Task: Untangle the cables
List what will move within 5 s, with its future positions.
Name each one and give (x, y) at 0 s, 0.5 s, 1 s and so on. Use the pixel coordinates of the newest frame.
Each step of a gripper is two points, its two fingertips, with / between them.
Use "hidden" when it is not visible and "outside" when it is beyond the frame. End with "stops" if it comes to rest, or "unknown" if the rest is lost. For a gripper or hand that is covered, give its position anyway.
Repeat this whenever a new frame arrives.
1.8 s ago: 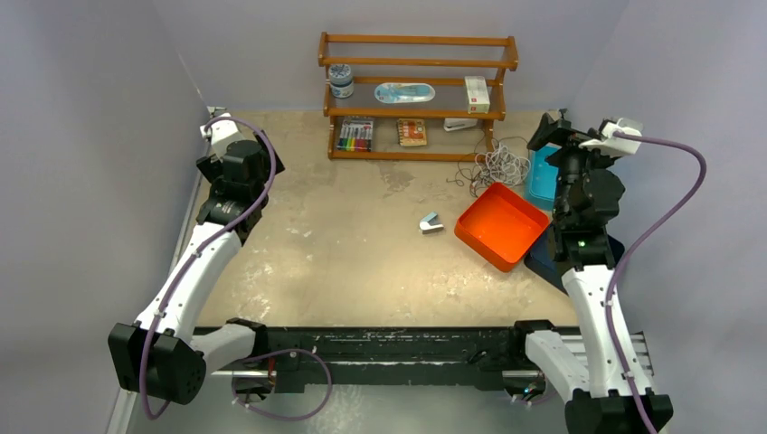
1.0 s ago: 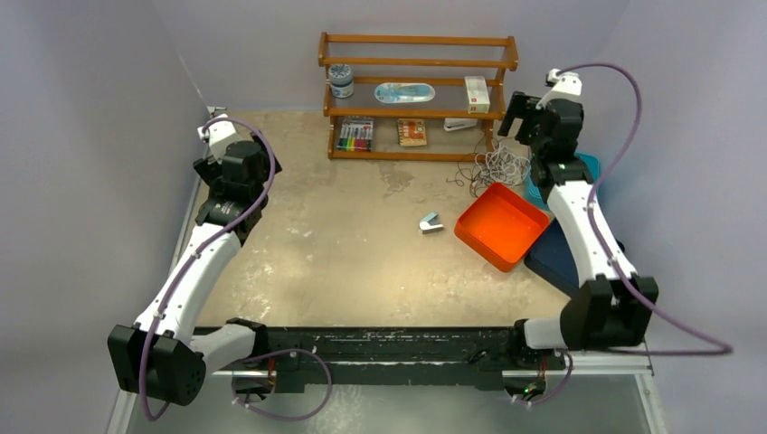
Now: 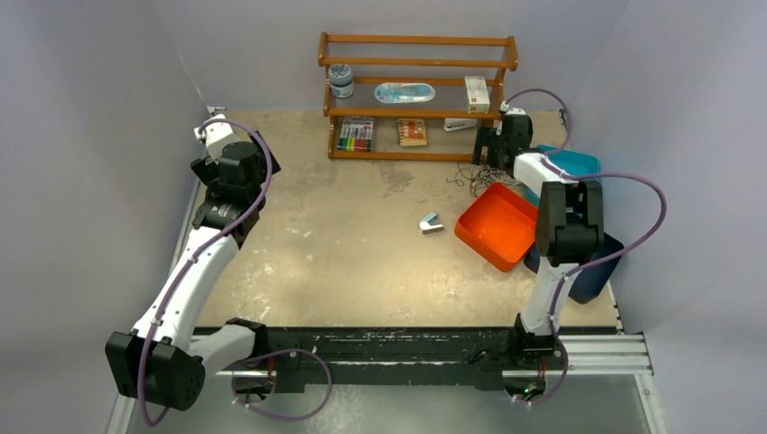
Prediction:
white cable: (501, 165) (500, 168) (494, 170) (434, 181) (386, 196) (364, 212) stops
black cable: (478, 175) (478, 176) (477, 177) (431, 194) (394, 214) (376, 236) stops
long dark brown cable: (490, 171) (489, 173) (485, 174) (430, 186) (384, 202) (360, 221) stops
robot's right gripper: (478, 158)/(507, 161) (484, 162)/(499, 164) (491, 163)/(492, 163) (443, 153)/(443, 152) (373, 187)/(380, 183) (427, 151)/(452, 148) (508, 139)/(529, 150) (510, 135)/(527, 145) (506, 144)/(522, 153) (503, 150)/(518, 158) (510, 155)/(510, 155)

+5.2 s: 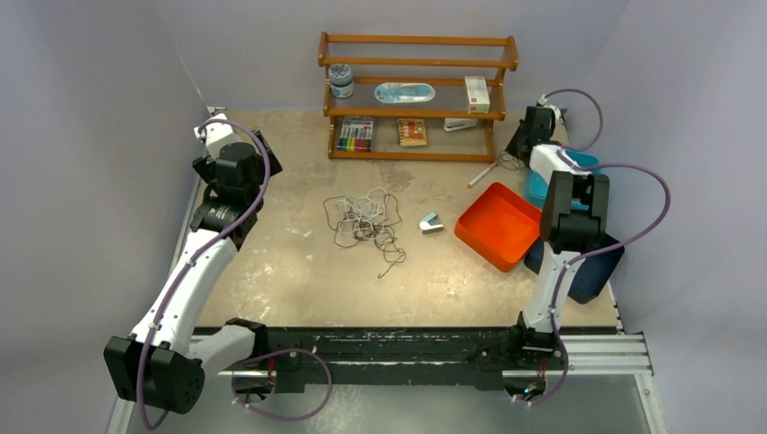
short dark brown cable: (511, 157) (519, 130) (475, 140) (401, 188) (392, 187) (392, 187) (392, 179) (382, 165) (394, 169) (443, 182) (490, 203)
robot's left gripper: (228, 171)/(264, 153) (232, 169)/(270, 152) (264, 154)/(300, 142) (339, 165)/(365, 162) (355, 166)/(372, 166) (367, 177)/(376, 176) (370, 175)/(371, 175) (316, 161)/(318, 161) (309, 161)/(310, 161) (400, 165)/(401, 166) (473, 190)/(475, 191)
robot's right gripper: (514, 149)/(514, 149) (528, 115)/(528, 115) (481, 120)/(481, 120) (404, 175)/(404, 175) (397, 174)/(397, 174) (396, 173)/(396, 173) (404, 160)/(404, 160) (454, 139)/(454, 139) (488, 140)/(488, 140) (497, 147)/(497, 147) (549, 169)/(549, 169)

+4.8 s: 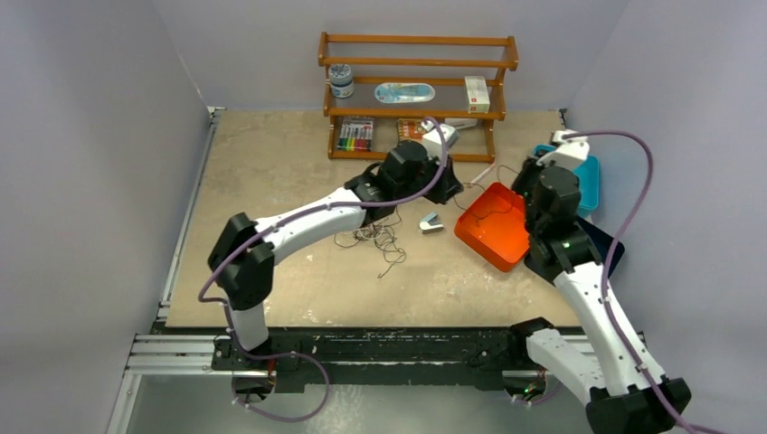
orange tray: (502, 227) (502, 227) (502, 227) (502, 227) (501, 227) (480, 221) (467, 220) (455, 219) stops
small light-blue stapler: (431, 223) (431, 223) (431, 223) (431, 223) (431, 223) (426, 224) (415, 227) (406, 230) stops
short dark brown cable: (488, 199) (495, 212) (496, 221) (488, 225) (488, 227) (467, 223) (453, 223) (442, 223) stops
robot's left gripper: (461, 187)/(462, 187) (487, 192)/(488, 193) (483, 204)/(489, 207) (459, 193)/(479, 203) (382, 165)/(407, 170) (332, 181)/(358, 180) (316, 199)/(342, 198) (323, 211)/(347, 210) (327, 227)/(343, 226) (334, 231)/(336, 231) (327, 196)/(328, 196)
robot's right gripper: (527, 161)/(527, 161) (534, 189)/(534, 189) (517, 193)/(517, 193) (502, 206)/(508, 208) (486, 209)/(497, 212) (438, 211)/(449, 212) (415, 207)/(426, 206) (420, 186)/(436, 181) (405, 192)/(419, 185) (407, 186)/(421, 177) (412, 172)/(429, 164)

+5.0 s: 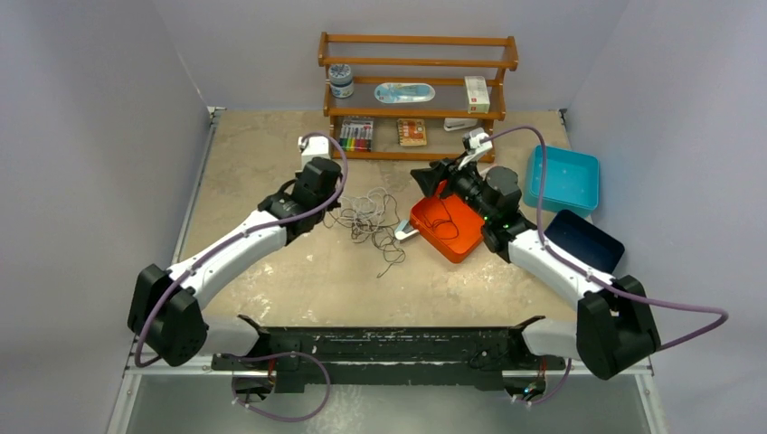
white cable: (364, 212) (362, 209) (358, 206) (355, 203) (352, 204) (348, 206) (348, 210) stops
black cable: (376, 236) (375, 236) (369, 237) (364, 237) (363, 240) (361, 242) stops
long dark brown cable: (356, 217) (344, 206) (335, 185) (327, 162) (310, 133) (293, 103) (291, 74) (286, 71) (294, 94) (287, 87) (294, 89)
robot's left gripper: (326, 192)/(327, 192) (319, 158)/(320, 158) (310, 121)/(312, 121) (308, 108)/(310, 107) (293, 79)/(295, 79) (249, 25)/(251, 24) outside outside outside outside (256, 4)/(258, 4)
robot's right gripper: (412, 170)/(428, 163) (405, 174)/(421, 163) (358, 191)/(371, 169) (329, 174)/(340, 148) (314, 173)/(319, 162) (315, 199)/(319, 192) (320, 218)/(324, 211) (325, 234)/(330, 224) (330, 222)/(337, 205) (332, 196)/(343, 184) (314, 167)/(324, 161)

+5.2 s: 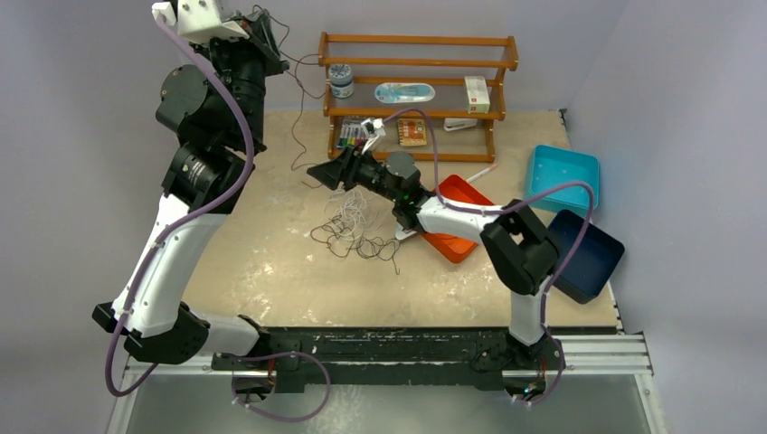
teal tray: (562, 180) (562, 180) (562, 180) (562, 180) (562, 180) (562, 180) (562, 180) (562, 180) (562, 180) (555, 181) (530, 187)
long dark brown cable: (300, 91) (298, 89) (299, 89) (302, 91) (328, 100) (389, 120) (423, 144) (456, 168) (477, 186) (471, 189) (458, 189)
robot's left gripper: (262, 9)/(264, 8) (260, 9)/(262, 8) (260, 10)/(262, 10) (260, 10)/(262, 10) (268, 25)/(270, 24) (330, 59)/(332, 59) (397, 122)/(398, 123) (433, 173)/(434, 173) (439, 185)/(440, 185) stops
robot's right gripper: (308, 171)/(317, 168) (304, 177)/(314, 175) (306, 173)/(316, 171) (311, 169)/(315, 169) (356, 157)/(356, 157) (451, 154)/(451, 154) (529, 169)/(529, 169) (558, 174)/(558, 174) (546, 180)/(546, 180) (531, 188)/(531, 188) (491, 191)/(491, 191)

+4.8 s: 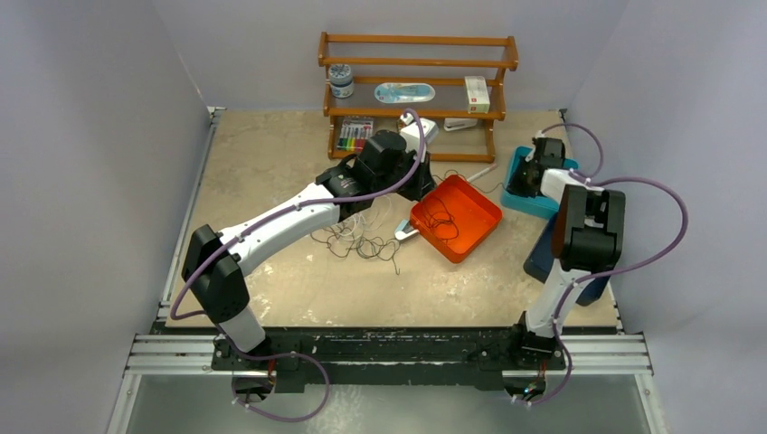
orange tray: (455, 219) (441, 229) (435, 233) stops
teal tray: (541, 183) (508, 195) (495, 197) stops
small light-blue stapler: (406, 230) (391, 240) (385, 244) stops
white pen: (482, 175) (471, 174) (465, 172) (463, 170) (463, 170) (463, 170) hidden (463, 170) stops
short dark brown cable: (442, 223) (429, 232) (422, 236) stops
long dark brown cable: (465, 188) (445, 190) (459, 180) (486, 165) (494, 174) (498, 175) (493, 191) (489, 193) stops
robot's left gripper: (435, 186)/(436, 186) (432, 184)/(433, 185) (426, 178)/(427, 179) (462, 134)/(464, 135) (486, 140)/(488, 141) (491, 158)/(492, 158) (477, 175)/(487, 182) (433, 153)/(456, 161) (371, 190)/(395, 196) (360, 186)/(386, 191) (336, 185)/(364, 186)
robot's right gripper: (507, 190)/(507, 190) (469, 197)/(469, 197) (462, 181)/(462, 181) (534, 153)/(534, 153) (537, 155)/(537, 155) (540, 159)/(540, 159) (537, 166)/(537, 166) (514, 173)/(514, 173) (485, 182)/(485, 182) (480, 181)/(482, 181) (490, 163)/(501, 164)

